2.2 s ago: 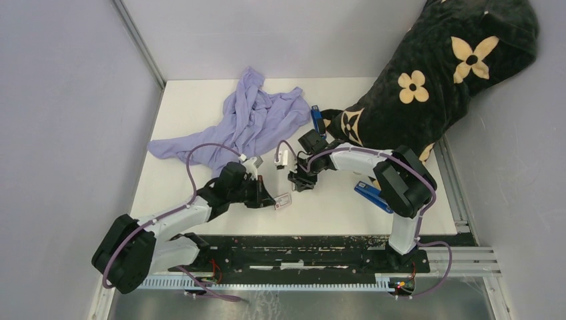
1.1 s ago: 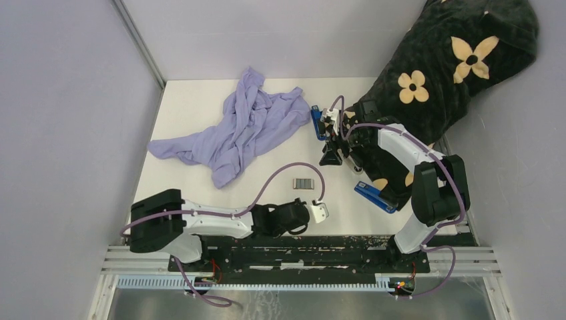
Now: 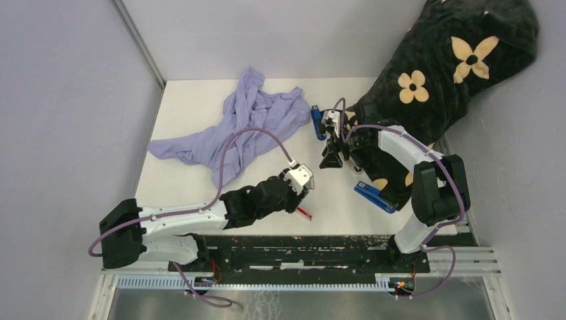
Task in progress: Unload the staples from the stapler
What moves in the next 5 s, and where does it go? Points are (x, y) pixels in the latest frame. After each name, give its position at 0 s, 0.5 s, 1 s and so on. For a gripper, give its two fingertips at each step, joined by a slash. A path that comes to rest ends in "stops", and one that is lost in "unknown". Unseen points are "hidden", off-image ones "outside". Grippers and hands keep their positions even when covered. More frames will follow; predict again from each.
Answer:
red and white staple box sleeve: (302, 212) (302, 212) (300, 218) (298, 222) (297, 221) (295, 220) (290, 217) (286, 211) stops
robot's left gripper: (297, 186)/(305, 195) (305, 198)/(308, 201) (298, 209)/(300, 212) (283, 208)/(290, 213) (283, 219)/(284, 220) (278, 210)/(279, 210) (274, 210)/(275, 211) (268, 207)/(271, 208) (267, 207)/(272, 208) (268, 207)/(273, 208) (268, 212)/(273, 212)
robot's right gripper: (320, 166)/(323, 155) (320, 167)/(323, 156) (320, 167)/(322, 156) (325, 203)/(317, 186) (324, 227)/(320, 224) (311, 230)/(310, 229) (300, 212)/(300, 212) (315, 203)/(308, 187) (308, 193)/(305, 172) (302, 194)/(299, 178) (303, 192)/(301, 183)

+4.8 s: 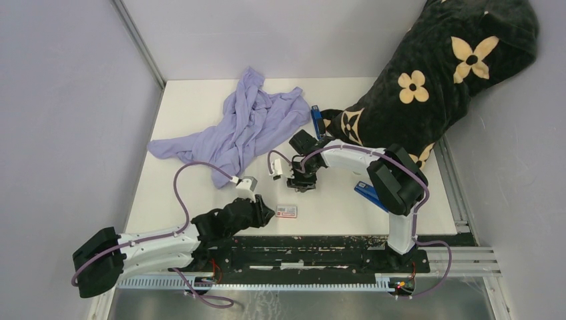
robot's right gripper: (302, 191)/(300, 182) (310, 201)/(307, 193) (314, 210)/(309, 202) (311, 215)/(306, 208) (307, 215)/(303, 207) (306, 214)/(302, 206) (304, 210)/(300, 202) stops

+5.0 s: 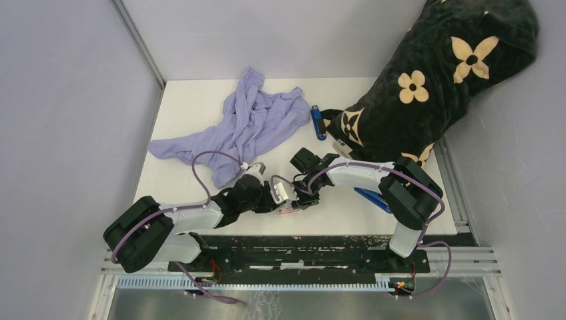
robot's right gripper: (302, 207)/(298, 199) (303, 206)/(299, 198) (303, 205)/(300, 197) (303, 204)/(301, 196) (304, 202)/(302, 193) (304, 200)/(302, 192) (304, 200)/(302, 192) (303, 200)/(301, 191) (311, 197)/(307, 180) (314, 202)/(309, 186) (311, 199)/(307, 189)

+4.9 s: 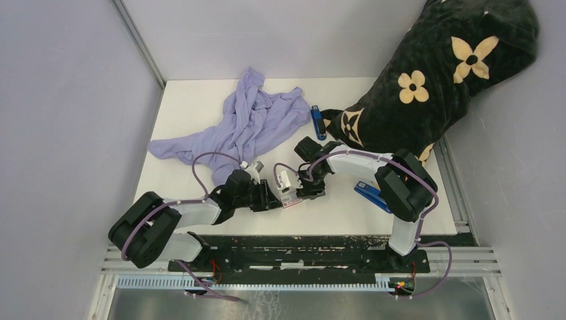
robot's left gripper: (277, 204)/(281, 204) (282, 202)/(284, 202) (283, 201)/(286, 201) (275, 199)/(283, 199) (265, 193)/(278, 199) (264, 189)/(276, 194) (264, 195)/(276, 197) (264, 198)/(275, 199) (268, 203)/(276, 202) (272, 202)/(280, 201) (277, 203)/(283, 203)
robot's right gripper: (311, 199)/(307, 188) (310, 199)/(306, 191) (309, 201)/(304, 191) (318, 196)/(312, 177) (315, 197)/(316, 185) (316, 187)/(320, 181) (320, 184)/(325, 180) (322, 185)/(326, 183) (315, 190)/(318, 188) (312, 191)/(314, 190) (310, 193)/(311, 192)

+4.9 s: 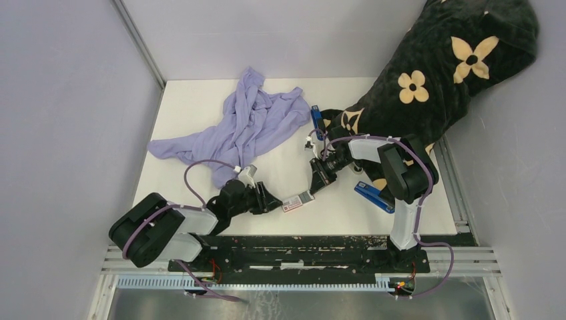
robot's left gripper: (276, 203)/(282, 202) (276, 205)/(282, 204) (281, 212)/(287, 211) (287, 209)/(290, 209) (289, 207)/(292, 207) (290, 206)/(293, 206) (288, 206)/(292, 205) (280, 207)/(284, 206) (275, 211)/(275, 211) (281, 209)/(281, 209) (288, 208)/(288, 208)

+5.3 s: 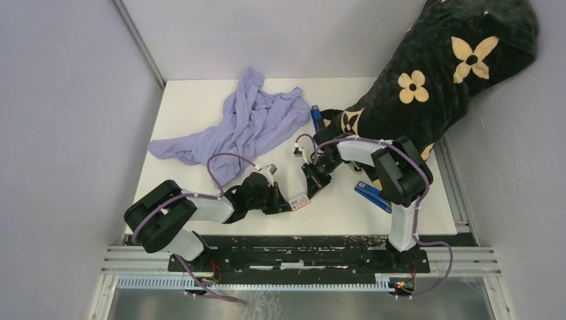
robot's left gripper: (291, 208)/(291, 208) (280, 210)/(283, 210) (279, 180)/(293, 185) (254, 136)/(276, 145) (245, 110)/(269, 122) (247, 117)/(272, 130) stops
robot's right gripper: (308, 197)/(308, 197) (315, 187)/(315, 187) (335, 158)/(340, 151) (353, 121)/(377, 102) (357, 119)/(381, 102) stops

